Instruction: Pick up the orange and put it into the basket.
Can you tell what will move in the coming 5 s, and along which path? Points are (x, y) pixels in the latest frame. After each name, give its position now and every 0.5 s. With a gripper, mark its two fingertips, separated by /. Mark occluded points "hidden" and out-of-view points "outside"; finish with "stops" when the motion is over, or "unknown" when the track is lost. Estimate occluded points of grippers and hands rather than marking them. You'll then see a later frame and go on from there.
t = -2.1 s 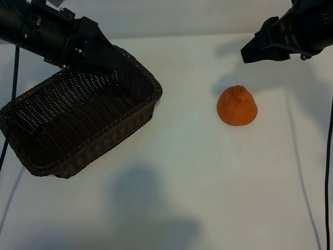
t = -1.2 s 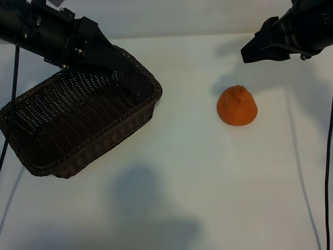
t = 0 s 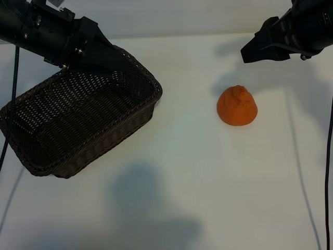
robot's left gripper: (114, 72)/(128, 67) (95, 66)/(108, 56) (34, 53)/(51, 43) (7, 60)/(28, 49) outside/(11, 61) outside/(6, 81) outside/(9, 118) outside/(6, 126) outside/(11, 127) outside/(18, 132) (10, 154)/(29, 140)

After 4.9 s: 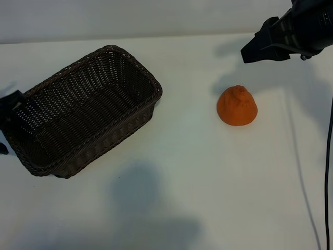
dark brown wicker basket: (81, 111) (81, 111) (82, 113) (82, 97) (81, 81) (82, 81) (84, 93) (84, 102) (90, 93) (106, 73) (142, 71)
robot's left gripper: (5, 150)/(24, 136) (18, 157)/(35, 144) (25, 153)/(30, 148) (22, 148)/(28, 143) (9, 119)/(15, 114) (8, 114)/(14, 110) (8, 114)/(14, 111) (8, 115)/(14, 112) (18, 109)/(23, 106) (36, 83)/(42, 81) (81, 78)/(86, 76)

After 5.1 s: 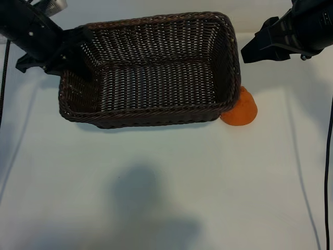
dark brown wicker basket: (151, 70) (149, 73) (146, 75) (144, 85) (143, 97) (145, 99) (152, 103) (157, 106) stops
robot's left gripper: (85, 79)/(90, 77) (82, 80)/(87, 78) (81, 81)/(86, 79) (80, 101)/(86, 99) (80, 104)/(86, 102) (85, 106)/(90, 104) (93, 109)/(98, 107) (99, 111)/(104, 109) (99, 111)/(104, 109) (98, 111)/(106, 108) (95, 115)/(112, 108)

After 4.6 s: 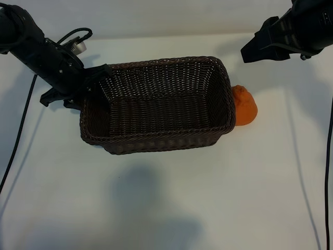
robot's left gripper: (97, 112)/(110, 107) (95, 116)/(112, 109) (92, 113)/(109, 105) (71, 106)/(90, 100) (59, 92)/(78, 85) (73, 85)/(91, 77) (62, 69)/(81, 62) (56, 91)/(75, 86) (64, 99)/(82, 94) (64, 97)/(83, 92) (64, 91)/(83, 86)
robot's right gripper: (245, 56)/(262, 52) (245, 56)/(262, 52) (245, 56)/(262, 52) (244, 55)/(261, 52) (242, 54)/(259, 51) (242, 53)/(259, 51) (242, 53)/(259, 51) (243, 57)/(259, 54) (243, 57)/(259, 55) (242, 52)/(259, 50) (257, 52)/(275, 47)

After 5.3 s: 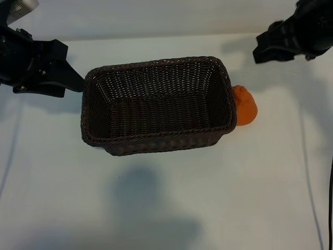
orange: (237, 106) (237, 106) (237, 106) (237, 106) (237, 106) (237, 106) (237, 106) (237, 106) (239, 104) (249, 99) (258, 91)
robot's right gripper: (257, 57)/(276, 54) (250, 84)/(267, 82) (253, 78)/(270, 76) (256, 72)/(273, 69) (257, 76)/(274, 72) (248, 89)/(264, 87) (239, 95)/(254, 95) (235, 102)/(248, 101) (241, 101)/(242, 101) (252, 93)/(254, 93) (261, 86)/(263, 86)

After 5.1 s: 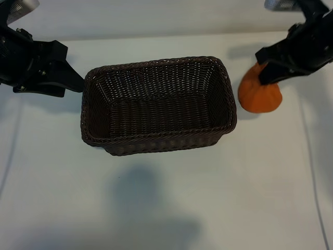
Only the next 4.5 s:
orange: (260, 89) (251, 74) (243, 75) (199, 89) (184, 93) (169, 88) (173, 95) (175, 103) (177, 110) (179, 117)
robot's right gripper: (263, 80)/(265, 80) (267, 63)/(269, 63) (245, 67)/(247, 67) (201, 80)/(203, 79) (183, 84)/(185, 83) (168, 78)/(170, 77) (170, 83)/(172, 82) (173, 96)/(175, 95) (172, 95)/(174, 95) (161, 96)/(179, 92)

